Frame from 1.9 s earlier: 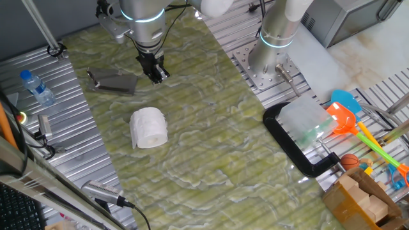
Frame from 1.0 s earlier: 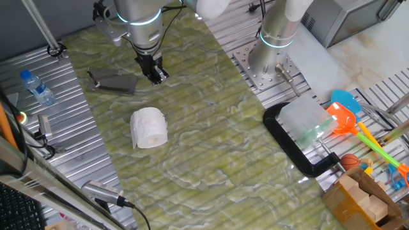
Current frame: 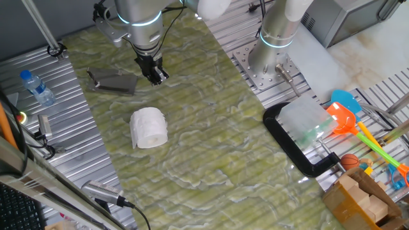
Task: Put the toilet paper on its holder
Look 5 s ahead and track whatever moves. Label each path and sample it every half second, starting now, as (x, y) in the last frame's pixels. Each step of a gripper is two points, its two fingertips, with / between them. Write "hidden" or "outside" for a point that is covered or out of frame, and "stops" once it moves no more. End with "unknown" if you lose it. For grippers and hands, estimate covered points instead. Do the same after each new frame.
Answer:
gripper: (155, 85)/(155, 85) (153, 86)/(153, 86) (152, 87)/(152, 87) (148, 91)/(148, 91) (143, 96)/(143, 96) (137, 105)/(137, 105) (136, 110)/(136, 110) stops

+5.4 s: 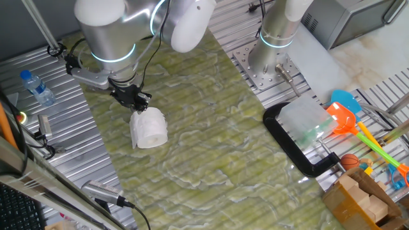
gripper: (138, 111)/(135, 111) (137, 111)/(136, 111) (136, 112)/(136, 112) (138, 114)/(132, 114) (141, 116)/(127, 120) (145, 117)/(121, 126) (154, 118)/(126, 128) (160, 118)/(133, 127) (161, 118)/(134, 126) stops

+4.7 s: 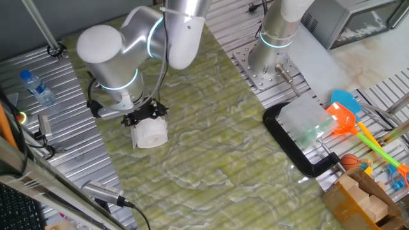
gripper: (162, 118)/(135, 126) (163, 119)/(136, 127) (164, 120)/(137, 128) (163, 121)/(136, 126) (162, 121)/(134, 126) (161, 124)/(133, 129) stops

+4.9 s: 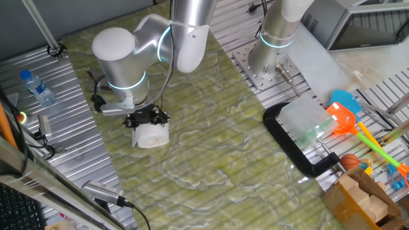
white toilet paper roll: (151, 128) (150, 129) (150, 130) (150, 130) (150, 130) (150, 130) (147, 121) (145, 117) (145, 115) (147, 114) (148, 111)
gripper: (162, 126)/(135, 129) (160, 127)/(138, 130) (160, 127)/(138, 130) (160, 127)/(138, 129) (160, 127)/(137, 129) (160, 127)/(137, 130) (157, 124)/(137, 126) (155, 118)/(135, 116) (156, 117)/(135, 112) (156, 117)/(136, 109) (156, 116)/(139, 105)

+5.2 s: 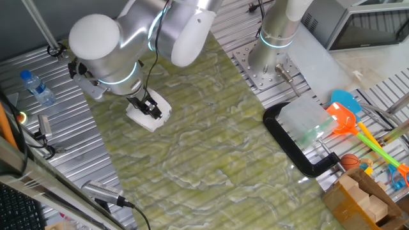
white toilet paper roll: (148, 110) (148, 103) (148, 95) (147, 90) (145, 83) (146, 77) (147, 74) stops
gripper: (156, 115)/(141, 103) (154, 111)/(142, 96) (152, 101)/(142, 86) (149, 98)/(142, 81) (146, 90)/(142, 73) (147, 83)/(144, 67) (147, 84)/(144, 68) (149, 78)/(146, 63) (149, 79)/(145, 64) (148, 79)/(144, 64) (149, 78)/(142, 64)

